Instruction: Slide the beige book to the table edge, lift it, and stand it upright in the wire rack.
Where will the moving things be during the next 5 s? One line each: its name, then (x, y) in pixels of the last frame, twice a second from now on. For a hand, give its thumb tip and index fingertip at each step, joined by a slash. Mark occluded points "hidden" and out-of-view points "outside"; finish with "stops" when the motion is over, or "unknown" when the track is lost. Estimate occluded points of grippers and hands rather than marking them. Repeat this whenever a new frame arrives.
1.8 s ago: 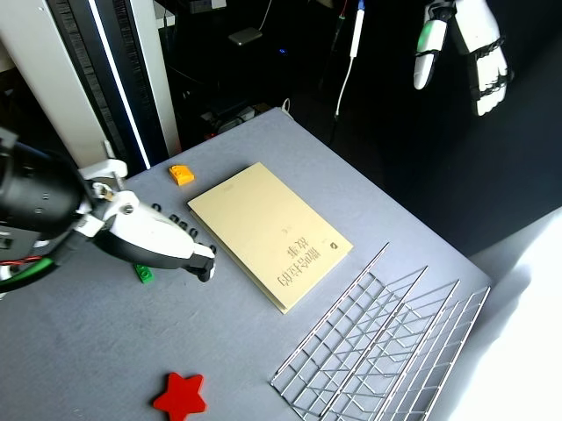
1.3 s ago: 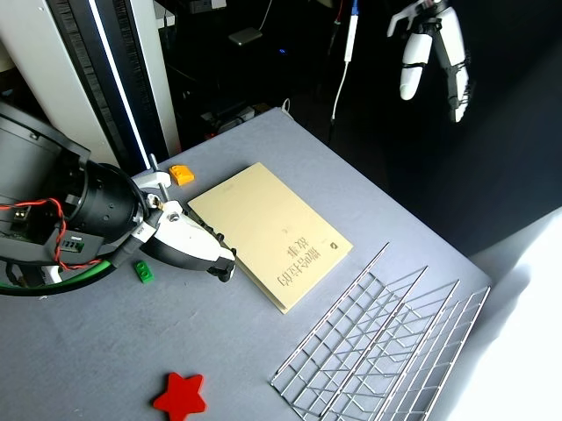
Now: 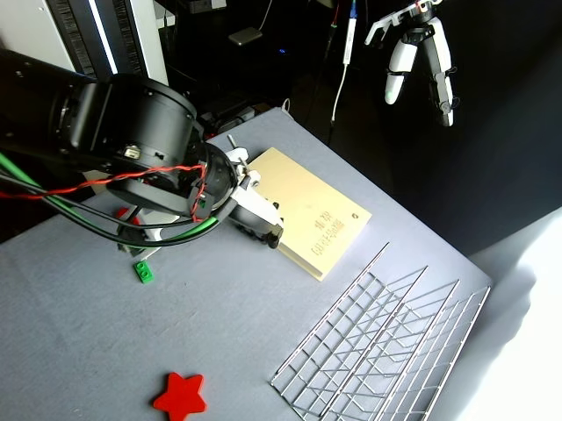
beige book: (296, 213) (303, 204) (310, 195) (316, 188) (322, 181) (326, 177) (328, 175) (331, 173) stops
left robot hand: (198, 210)/(244, 228) (204, 195)/(247, 214) (213, 181)/(254, 202) (221, 171)/(261, 193) (229, 162)/(267, 183) (231, 153)/(269, 173) (234, 148)/(271, 168) (236, 144)/(274, 165) (237, 145)/(276, 165) (232, 158)/(272, 178) (243, 159)/(283, 180)
right robot hand: (390, 103)/(448, 125) (393, 102)/(447, 125) (393, 102)/(446, 125) (388, 104)/(440, 128) (382, 106)/(430, 133) (377, 108)/(422, 136) (375, 113)/(415, 141) (375, 120)/(412, 147) (381, 128)/(416, 152) (378, 127)/(412, 152) (377, 128)/(411, 154)

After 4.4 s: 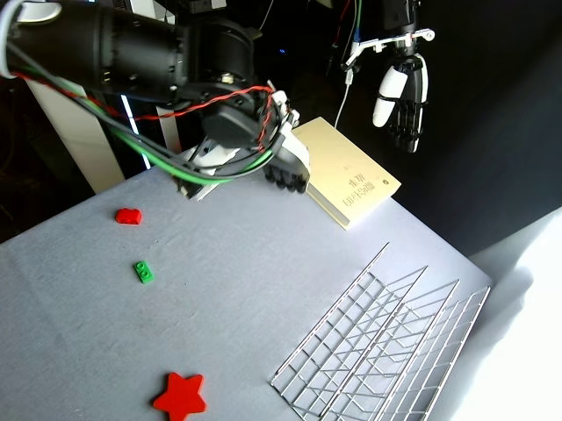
left robot hand: (230, 158)/(270, 178) (240, 159)/(280, 180) (251, 160)/(291, 182) (258, 158)/(297, 179) (257, 158)/(297, 180) (243, 173)/(289, 195) (214, 194)/(274, 221) (180, 209)/(254, 243) (152, 220)/(235, 260) (145, 226)/(222, 274) (138, 232)/(209, 287)
right robot hand: (378, 126)/(413, 152) (377, 128)/(412, 154) (377, 129)/(410, 156) (380, 128)/(414, 155) (378, 131)/(413, 156) (374, 137)/(409, 162) (371, 146)/(405, 169) (367, 152)/(399, 173) (364, 156)/(392, 175) (362, 158)/(387, 175) (360, 160)/(382, 174)

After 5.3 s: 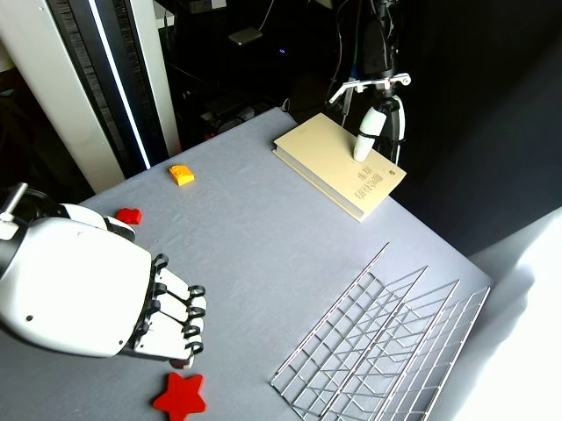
beige book: (340, 167) (338, 165) (344, 164) (362, 163) (397, 159) (439, 145) (469, 122) (487, 104) (475, 91) (459, 92) (453, 104)
left robot hand: (133, 236)/(201, 295) (150, 229)/(214, 302) (160, 224)/(220, 307) (160, 222)/(217, 307) (160, 223)/(216, 310) (159, 224)/(214, 310) (155, 224)/(213, 308) (154, 221)/(213, 305) stops
right robot hand: (359, 160)/(379, 174) (358, 159)/(376, 173) (364, 157)/(381, 171) (381, 154)/(399, 168) (409, 142)/(428, 155) (440, 123)/(461, 133) (464, 99)/(489, 106) (476, 80)/(506, 85) (463, 69)/(504, 57) (447, 70)/(496, 52) (442, 81)/(495, 65)

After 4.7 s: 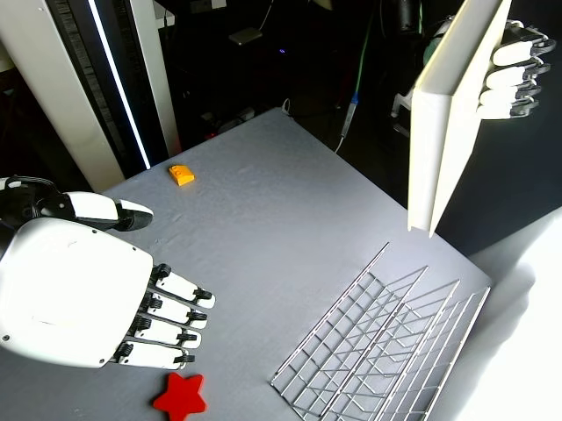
beige book: (456, 96) (451, 109) (446, 121) (442, 133) (432, 176) (418, 201) (400, 218) (383, 235) (361, 253) (347, 251) (348, 253)
metal wire rack: (385, 351) (385, 351) (385, 351) (385, 351) (385, 351) (385, 351) (385, 351) (382, 349) (376, 344) (368, 340) (368, 341)
right robot hand: (443, 75)/(493, 59) (441, 85)/(496, 69) (439, 96)/(499, 80) (436, 107)/(501, 90) (428, 144)/(485, 139) (415, 167)/(470, 166) (398, 183)/(451, 186) (383, 199)/(431, 205) (363, 216)/(404, 225) (350, 214)/(388, 221) (351, 217)/(388, 224)

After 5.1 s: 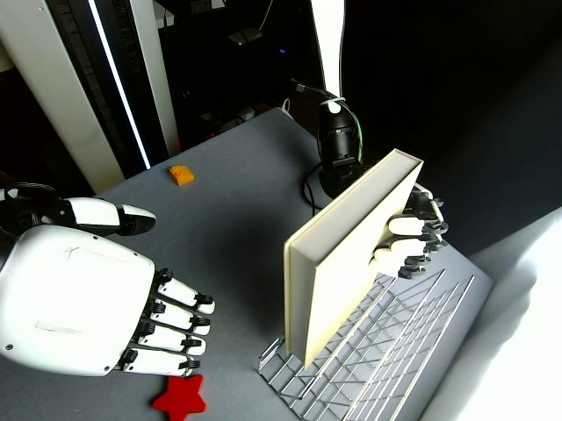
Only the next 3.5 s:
beige book: (349, 254) (353, 258) (367, 268) (378, 282) stops
left robot hand: (155, 221)/(214, 307) (154, 223)/(214, 307) (151, 224)/(212, 306) (155, 213)/(217, 297) (168, 187)/(235, 275) (181, 162)/(254, 253) (187, 173)/(242, 238) (193, 185)/(231, 222)
right robot hand: (352, 218)/(389, 225) (356, 220)/(395, 235) (378, 222)/(448, 241) (418, 205)/(524, 222) (448, 149)/(542, 186) (479, 92)/(560, 149) (457, 105)/(509, 136) (435, 118)/(458, 124)

